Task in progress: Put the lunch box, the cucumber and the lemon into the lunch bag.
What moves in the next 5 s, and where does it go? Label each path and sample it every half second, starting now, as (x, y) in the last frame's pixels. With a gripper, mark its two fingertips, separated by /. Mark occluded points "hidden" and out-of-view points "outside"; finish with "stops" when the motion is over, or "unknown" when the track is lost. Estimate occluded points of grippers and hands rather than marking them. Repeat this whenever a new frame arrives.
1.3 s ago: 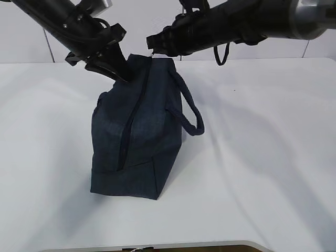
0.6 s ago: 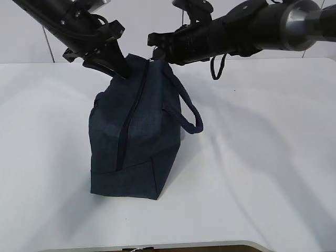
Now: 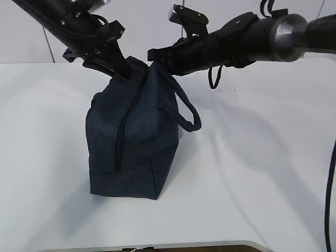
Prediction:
robot's left gripper: (127, 77)/(130, 76) (127, 78)/(130, 77) (126, 75)/(129, 75) (126, 75)/(129, 75) (125, 76)/(127, 75) (120, 78)/(124, 77) (109, 82)/(124, 79) (92, 60)/(108, 57) (42, 29)/(62, 28) outside/(10, 37) outside
robot's right gripper: (163, 67)/(163, 67) (163, 55)/(163, 55) (160, 67)/(160, 67) (160, 69)/(160, 69) (156, 60)/(162, 59) (156, 47)/(166, 42) (170, 40)/(179, 32) (188, 47)/(197, 39) (224, 38)/(237, 32) outside outside

